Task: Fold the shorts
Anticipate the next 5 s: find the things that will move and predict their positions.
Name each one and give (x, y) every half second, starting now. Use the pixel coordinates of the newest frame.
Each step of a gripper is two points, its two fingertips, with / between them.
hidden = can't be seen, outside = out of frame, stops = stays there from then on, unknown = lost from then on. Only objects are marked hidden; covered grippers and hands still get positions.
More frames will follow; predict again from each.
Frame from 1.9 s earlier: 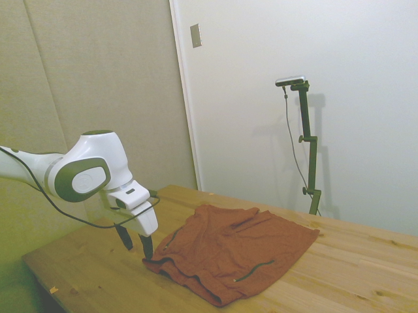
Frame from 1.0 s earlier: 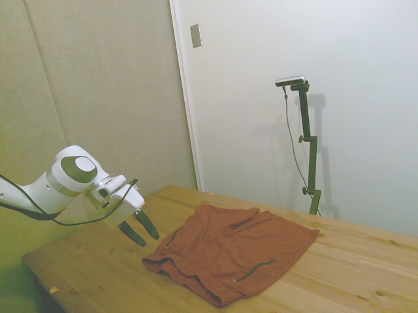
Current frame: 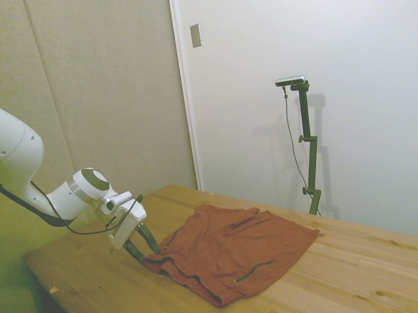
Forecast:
rust-orange shorts: (230, 250) (230, 250) (230, 250) (231, 250) (227, 250) (226, 249) (227, 248) (230, 249) (236, 252) (239, 255) (242, 259)
gripper: (158, 252)/(147, 263) (157, 251)/(148, 260) (154, 255)/(150, 260) (156, 259)/(155, 260) (149, 252)/(149, 252) (148, 242)/(148, 242) (161, 225)/(161, 225) (176, 231)/(176, 231) (193, 244)/(193, 244) (202, 254)/(202, 254) (226, 281)/(226, 281)

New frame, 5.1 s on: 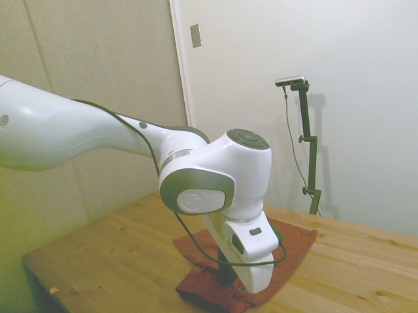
gripper: (227, 283)/(225, 280) (219, 256)/(209, 246) (176, 236)/(164, 238) (180, 230)/(169, 245) (176, 235)/(165, 250) (189, 231)/(177, 245) (200, 231)/(188, 243) (198, 234)/(189, 243) (195, 239)/(191, 243) (199, 227)/(199, 227) (235, 200)/(235, 200)

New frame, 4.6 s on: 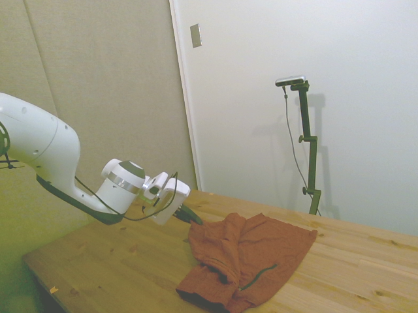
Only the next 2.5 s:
rust-orange shorts: (245, 258) (248, 261) (251, 263) (254, 265) stops
gripper: (202, 220)/(202, 220) (244, 198)/(244, 198) (283, 204)/(283, 204) (309, 193)/(304, 195) (283, 199)/(268, 199) (175, 253)/(157, 243)

